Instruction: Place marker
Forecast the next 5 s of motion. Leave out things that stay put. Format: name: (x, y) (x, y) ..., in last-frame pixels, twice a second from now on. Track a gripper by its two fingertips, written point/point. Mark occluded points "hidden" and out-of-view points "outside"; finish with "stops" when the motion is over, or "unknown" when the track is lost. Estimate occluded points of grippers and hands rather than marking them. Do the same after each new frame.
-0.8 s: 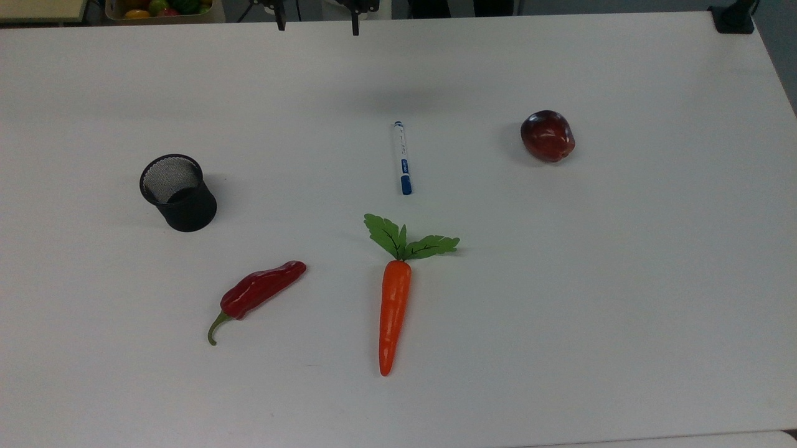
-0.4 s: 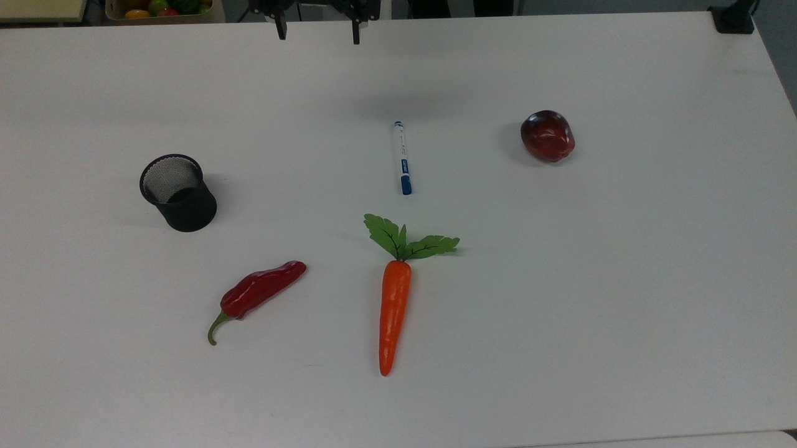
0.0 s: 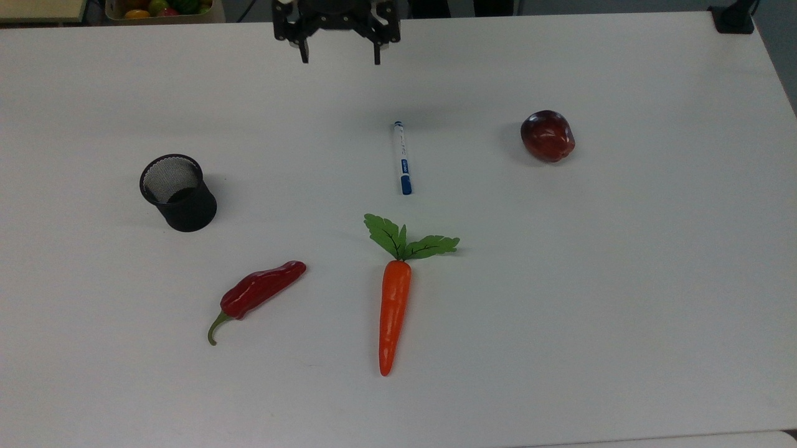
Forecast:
blue and white marker: (403, 159) (403, 159) (403, 159) (403, 159) (404, 159) (404, 159) (391, 156) (326, 129) (251, 106) (194, 98) (168, 121)
gripper: (311, 60)/(376, 61) (365, 110)/(423, 106) (381, 154)/(433, 151) (384, 179)/(424, 178) (398, 182)/(416, 181) (402, 182)/(411, 182) (386, 178)/(395, 178) (316, 146)/(327, 147) (242, 103)/(253, 106) (177, 109)/(188, 113) (149, 129)/(160, 133)

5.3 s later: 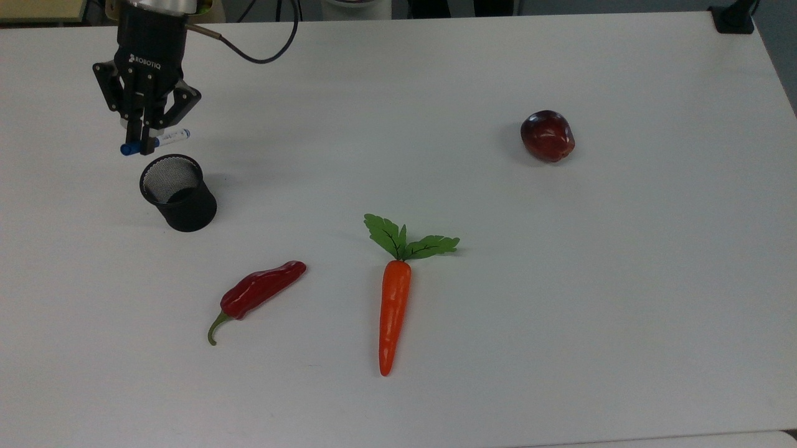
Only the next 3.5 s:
blue and white marker: (154, 142) (143, 163) (154, 178) (174, 194) stops
gripper: (134, 150)/(145, 154) (122, 171)/(132, 174) (128, 182)/(139, 185) (113, 171)/(162, 186) (107, 167)/(167, 184) (116, 170)/(179, 189) (200, 148)/(266, 164) (281, 88)/(348, 95)

